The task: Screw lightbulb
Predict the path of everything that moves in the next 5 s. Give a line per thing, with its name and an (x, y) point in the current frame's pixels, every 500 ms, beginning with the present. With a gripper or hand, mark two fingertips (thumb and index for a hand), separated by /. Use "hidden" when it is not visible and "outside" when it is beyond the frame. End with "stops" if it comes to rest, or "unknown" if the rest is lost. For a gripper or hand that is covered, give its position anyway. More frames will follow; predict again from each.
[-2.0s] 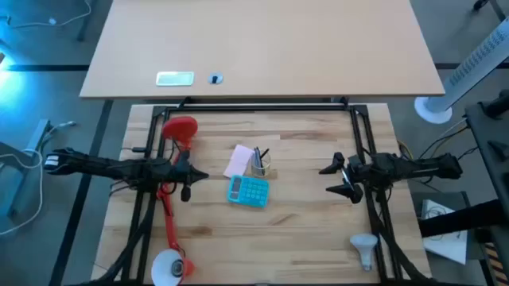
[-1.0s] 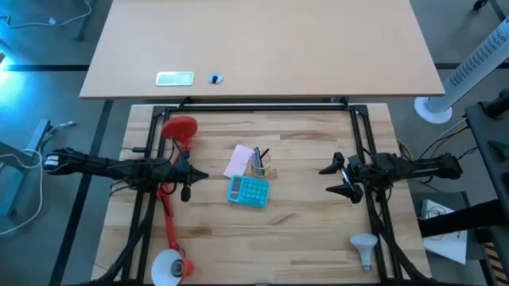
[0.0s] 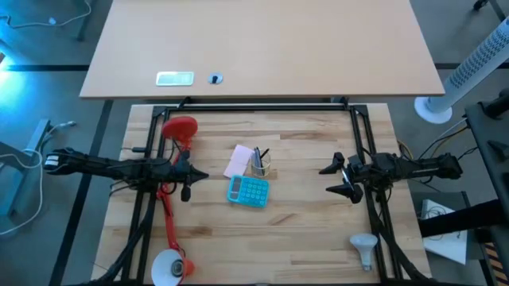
left gripper: (209, 175)/(209, 176) (209, 175)/(209, 176) (209, 175)/(209, 176) (209, 175)/(209, 176) (209, 174)/(209, 176) (207, 167)/(207, 169) (199, 149)/(198, 150) (200, 154)/(200, 155) (186, 164)/(185, 167) (183, 160)/(178, 169) (185, 169)/(175, 187)
right gripper: (319, 172)/(325, 189) (319, 172)/(325, 189) (319, 172)/(325, 189) (319, 172)/(325, 188) (319, 171)/(325, 187) (319, 170)/(325, 186) (318, 167)/(323, 182) (319, 162)/(322, 176) stops

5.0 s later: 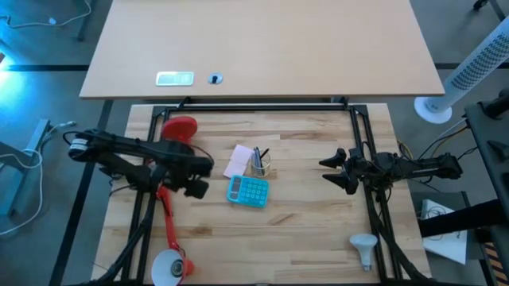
red desk lamp: (173, 200) (173, 200) (173, 200) (173, 201) (173, 202) (188, 197) (197, 187) (199, 185) (209, 186) (206, 188) (195, 190)
left gripper: (185, 169)/(175, 187) (182, 191)/(165, 203) (178, 205)/(159, 213) (174, 209)/(160, 214) (169, 211)/(164, 214) (184, 208)/(178, 211) (193, 204)/(187, 207) (196, 201)/(191, 204) (200, 198)/(195, 201) (198, 198)/(191, 202) (191, 200)/(182, 205)
right gripper: (319, 163)/(322, 176) (319, 163)/(322, 176) (319, 163)/(322, 175) (318, 164)/(322, 175) (318, 164)/(322, 175) (318, 164)/(322, 175) (318, 164)/(322, 175) (318, 164)/(322, 175) (321, 158)/(325, 170) (324, 151)/(328, 162) (328, 143)/(330, 154)

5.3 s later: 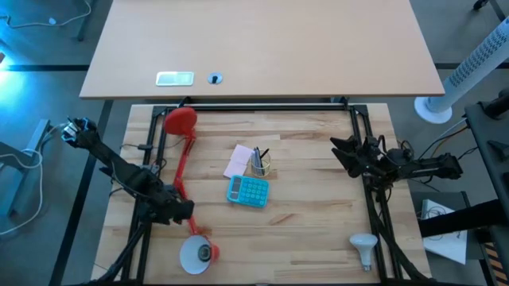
red desk lamp: (188, 191) (188, 191) (188, 191) (188, 191) (188, 191) (188, 194) (196, 179) (205, 167) (218, 166) stops
left gripper: (187, 202)/(177, 207) (189, 208)/(175, 216) (191, 214)/(174, 225) (192, 211)/(174, 224) (196, 219)/(181, 230) (193, 222)/(186, 226) (205, 207)/(198, 211) (219, 194)/(212, 199) (237, 191)/(231, 197) (245, 188)/(236, 199) (235, 181)/(223, 198)

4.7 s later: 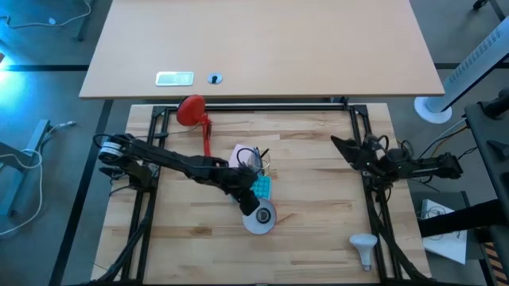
white lightbulb: (364, 249) (364, 249) (364, 249) (364, 249) (364, 249) hidden hidden (363, 246) (354, 236) (333, 218) (321, 207)
left gripper: (247, 185)/(235, 200) (227, 179)/(216, 197) (212, 195)/(202, 215) (205, 208)/(198, 228) (199, 217)/(192, 238) (198, 220)/(191, 242) (202, 218)/(194, 240) (202, 217)/(196, 239) (201, 216)/(195, 238) stops
right gripper: (331, 136)/(332, 141) (324, 139)/(321, 149) (317, 153)/(309, 160) (319, 164)/(322, 177) (330, 193)/(339, 208) (340, 216)/(354, 230) (349, 234)/(368, 246) (355, 242)/(372, 249) (347, 233)/(362, 235) (326, 217)/(340, 216) (315, 206)/(326, 209)

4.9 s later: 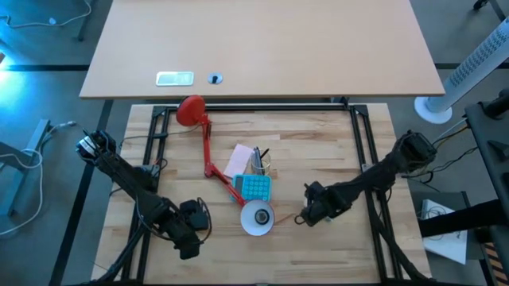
white lightbulb: (321, 207) (318, 208) (314, 209) (300, 198) (278, 202) (254, 210) (240, 213) (243, 211) (246, 214) (250, 217) (254, 218)
left gripper: (200, 214)/(196, 236) (205, 214)/(204, 237) (210, 211)/(214, 234) (213, 203)/(219, 220) (227, 208)/(230, 228) (222, 213)/(225, 232) (220, 216)/(223, 234) (233, 211)/(234, 227) (240, 209)/(241, 226) (243, 211)/(244, 228) (245, 212)/(245, 228)
right gripper: (315, 207)/(328, 208) (314, 205)/(321, 212) (311, 204)/(315, 215) (299, 198)/(299, 209) (279, 203)/(277, 215) (256, 210)/(255, 221) (242, 212)/(241, 223) (245, 210)/(244, 221) (248, 210)/(248, 222) (250, 213)/(251, 224) (253, 213)/(254, 225)

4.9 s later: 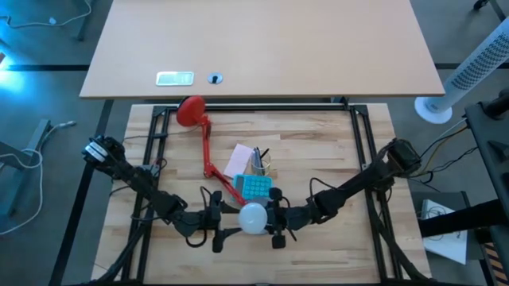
right gripper: (253, 213)/(254, 225) (255, 212)/(256, 225) (255, 212)/(256, 225) (255, 213)/(256, 226) (254, 213)/(255, 226) (255, 211)/(257, 225) (258, 208)/(260, 224) (260, 206)/(263, 226) (261, 209)/(263, 231) (260, 208)/(262, 229) (260, 205)/(260, 220)
human hand: outside outside outside outside (41, 13)/(40, 19) (35, 17)/(32, 22) (25, 21)/(22, 26) outside outside outside outside

